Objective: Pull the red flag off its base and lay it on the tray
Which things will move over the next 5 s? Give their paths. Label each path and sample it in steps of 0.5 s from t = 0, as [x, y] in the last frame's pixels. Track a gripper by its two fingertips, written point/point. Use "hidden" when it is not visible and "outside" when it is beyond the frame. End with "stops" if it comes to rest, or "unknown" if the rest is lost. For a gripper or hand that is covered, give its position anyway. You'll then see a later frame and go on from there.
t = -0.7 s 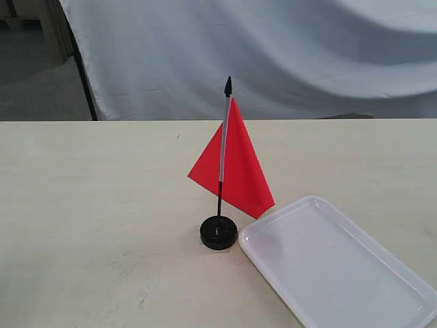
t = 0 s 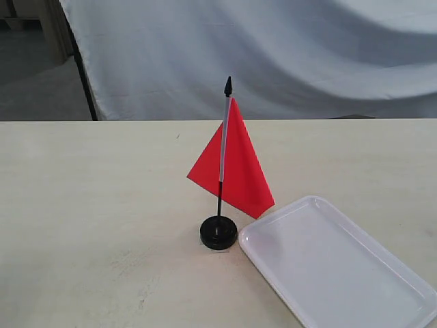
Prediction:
red flag on a pole: [231, 161] [231, 161] [231, 161] [231, 161] [231, 158] [239, 138] [253, 107] [279, 103] [349, 208] [370, 258] [361, 269]
black robot gripper: outside outside outside [217, 264]/[228, 201] [204, 250]/[202, 201] [210, 231]/[209, 186] [229, 210]/[238, 160] [261, 207]/[280, 159] [344, 281]/[372, 254] [344, 297]/[386, 292] [323, 269]/[362, 277]

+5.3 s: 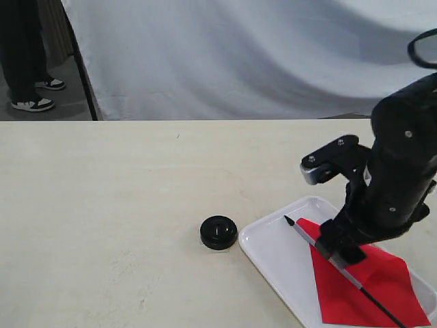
black robot gripper: [323, 249]/[352, 260] [376, 197]/[415, 213] outside outside outside outside outside outside outside outside outside

